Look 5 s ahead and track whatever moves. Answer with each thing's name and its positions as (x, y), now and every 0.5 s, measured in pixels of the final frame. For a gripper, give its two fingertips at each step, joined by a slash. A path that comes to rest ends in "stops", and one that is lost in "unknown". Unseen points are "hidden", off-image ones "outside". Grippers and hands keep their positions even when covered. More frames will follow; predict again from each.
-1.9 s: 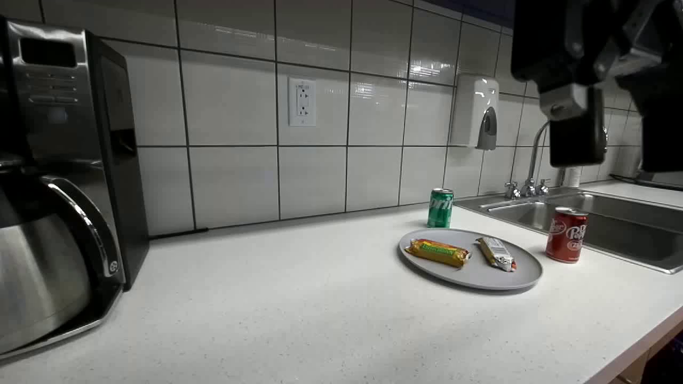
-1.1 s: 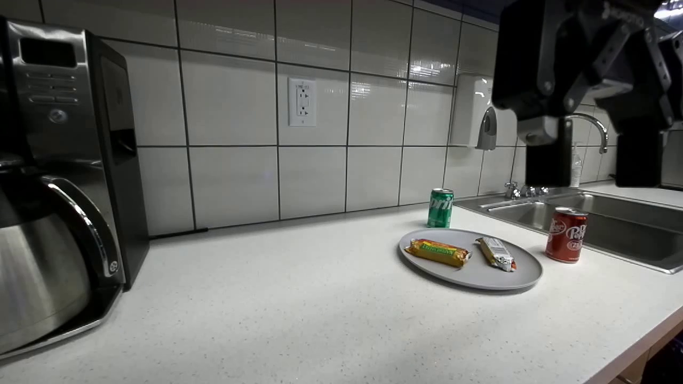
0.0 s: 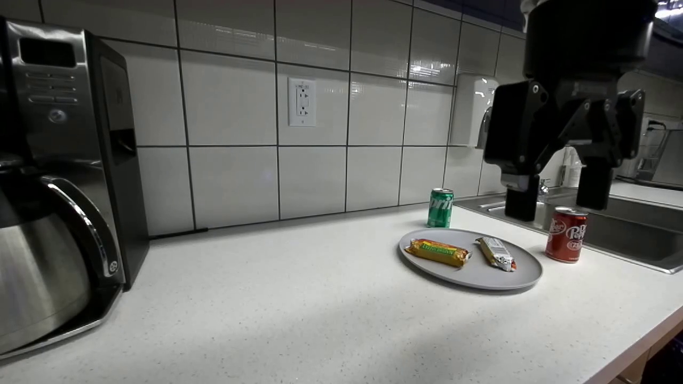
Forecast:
gripper: (583, 206)/(523, 218) (585, 200)/(528, 208) (584, 195)/(537, 201) (570, 202)/(539, 207) (540, 210)/(516, 220) (514, 217)/(493, 231) (491, 222)/(471, 237) (478, 232)/(458, 247) (471, 243)/(452, 260) (466, 246)/(447, 263) (460, 251)/(447, 262)

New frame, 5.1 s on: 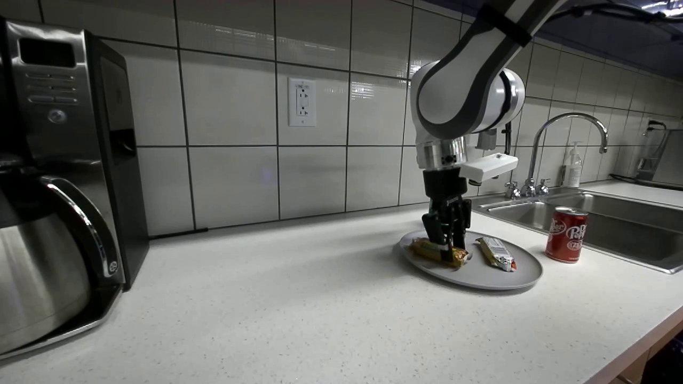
yellow granola bar: (439, 253) (433, 247) (418, 239) (395, 237) (370, 239) (350, 249) (344, 254) stops
gripper: (459, 253)/(449, 261) (454, 250)/(445, 258) (438, 240)/(429, 248) (415, 238)/(404, 246) (389, 241)/(376, 249) (367, 248)/(354, 257) (362, 248)/(342, 260) (363, 235)/(334, 251) (376, 227)/(345, 240) (406, 224)/(373, 235) (446, 229)/(411, 237)

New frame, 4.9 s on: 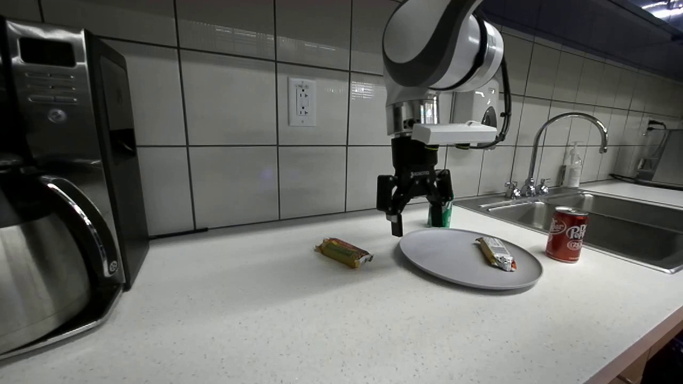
silver and yellow granola bar: (496, 254) (496, 254) (496, 254) (496, 254) (496, 254) (496, 254) (496, 254) (496, 254) (497, 253) (491, 249) (473, 242)
gripper: (435, 227)/(400, 237) (473, 232)/(436, 237) (501, 235)/(458, 237) (516, 237)/(471, 235) (524, 235)/(478, 231) (531, 244)/(484, 239) (528, 254)/(480, 246) (523, 257)/(477, 250) (508, 259)/(486, 255) (502, 254)/(481, 250) (484, 247)/(463, 243)

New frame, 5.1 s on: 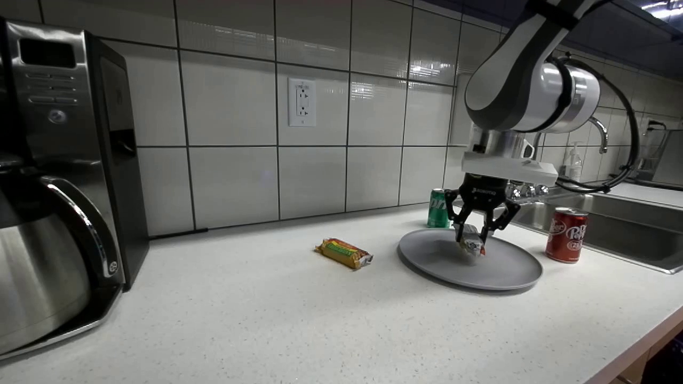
silver and yellow granola bar: (471, 241) (444, 233) (420, 231) (397, 238) (392, 246) (400, 257) (404, 263) (402, 265) stops
gripper: (480, 245)/(460, 242) (452, 237)/(433, 234) (428, 235)/(408, 233) (405, 241)/(385, 240) (400, 248)/(379, 248) (413, 260)/(393, 263) (414, 265)/(395, 270) (417, 258)/(381, 267) (417, 243)/(375, 252) (432, 226)/(391, 232) (461, 219)/(420, 224)

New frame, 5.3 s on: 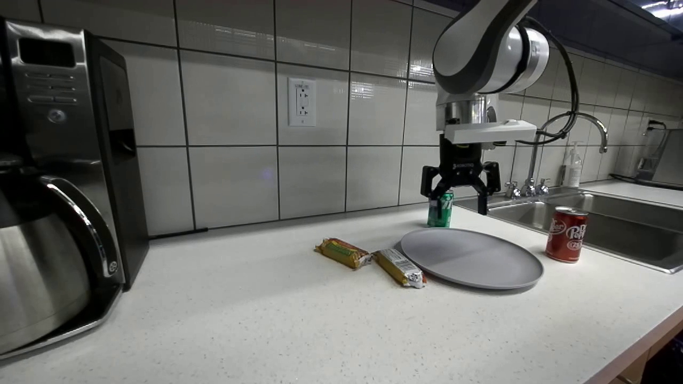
gripper: (480, 215)/(440, 219) (490, 214)/(451, 218) (487, 215)/(448, 218) (481, 210)/(443, 212) (487, 209)/(449, 211) (486, 206)/(449, 207) (481, 202)/(445, 204) (470, 205)/(436, 207) (463, 203)/(430, 204) (457, 203)/(424, 202) (457, 205)/(426, 204)

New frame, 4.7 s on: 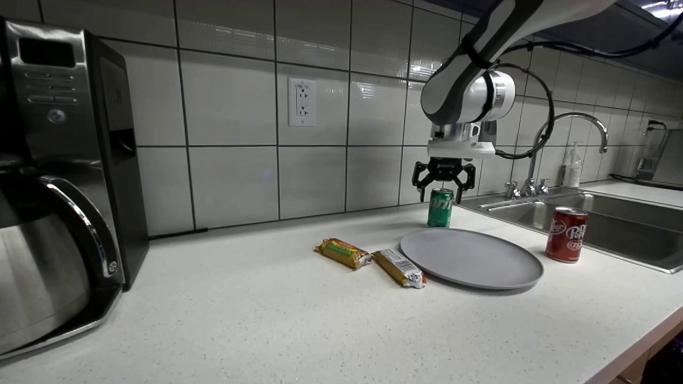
green Sprite can: (440, 208) (440, 208) (440, 208) (435, 204) (431, 202) (424, 205) (416, 215) (412, 217) (411, 215) (417, 214) (430, 210)
gray round plate: (472, 259) (472, 259) (472, 259) (472, 259) (472, 259) (472, 259) (472, 254) (465, 239) (466, 242) stops
gripper: (457, 203)/(424, 202) (453, 207)/(431, 206) (452, 207)/(430, 206) (446, 203)/(424, 202) (443, 199)/(420, 198) (437, 201)/(413, 201) (428, 210)/(404, 212) (422, 213)/(399, 215) (421, 210)/(398, 212) (428, 210)/(404, 211) (441, 207)/(417, 207)

